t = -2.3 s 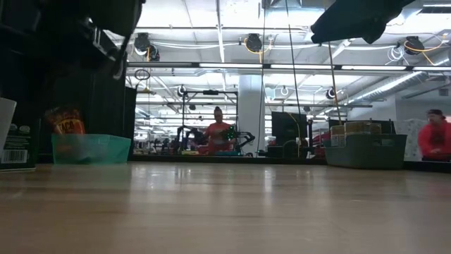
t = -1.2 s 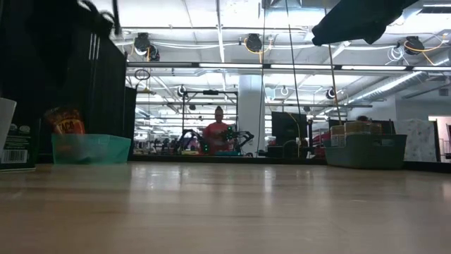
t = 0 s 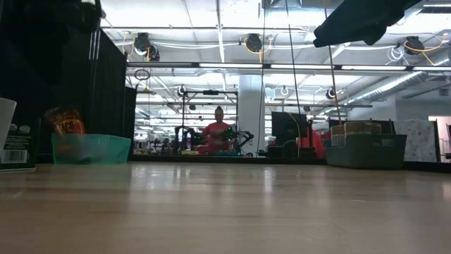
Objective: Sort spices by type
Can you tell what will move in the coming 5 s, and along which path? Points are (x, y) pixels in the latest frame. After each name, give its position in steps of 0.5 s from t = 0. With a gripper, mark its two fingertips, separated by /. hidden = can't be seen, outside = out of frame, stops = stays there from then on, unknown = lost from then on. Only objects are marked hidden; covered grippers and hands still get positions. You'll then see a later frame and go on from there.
dark green box with barcode: (16, 133) (16, 133) (16, 133) (16, 133) (14, 133) (14, 133) (21, 133) (49, 89) (107, 11) hidden hidden
robot's left gripper: (44, 76)/(50, 75) (20, 84)/(28, 87) (3, 102)/(12, 107) (7, 102)/(17, 107) (10, 103)/(23, 107) (3, 115)/(16, 121) (15, 119)/(24, 122) (41, 85)/(47, 88) (97, 4)/outside outside outside
robot's right gripper: (316, 35)/(315, 43) (317, 38)/(316, 45) (319, 39)/(318, 46) (318, 39)/(317, 46) (318, 39)/(317, 46) (320, 39)/(318, 47) (320, 39)/(318, 47) (320, 39)/(318, 47) (319, 38)/(318, 47) (321, 37)/(319, 47) outside

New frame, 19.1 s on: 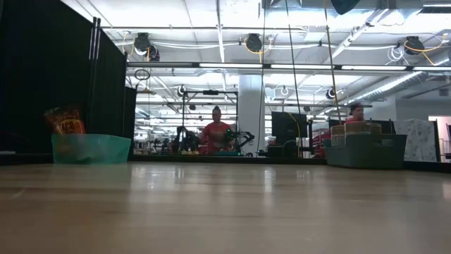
robot's left gripper: outside outside outside (167, 7)/(167, 7) (132, 21)/(132, 21) (110, 20)/(110, 20) (107, 46)/(107, 46) (108, 42)/(108, 42) (108, 48)/(107, 47) stops
robot's right gripper: outside outside outside outside outside outside outside (379, 23)/(377, 23) (376, 30)/(374, 30) stops

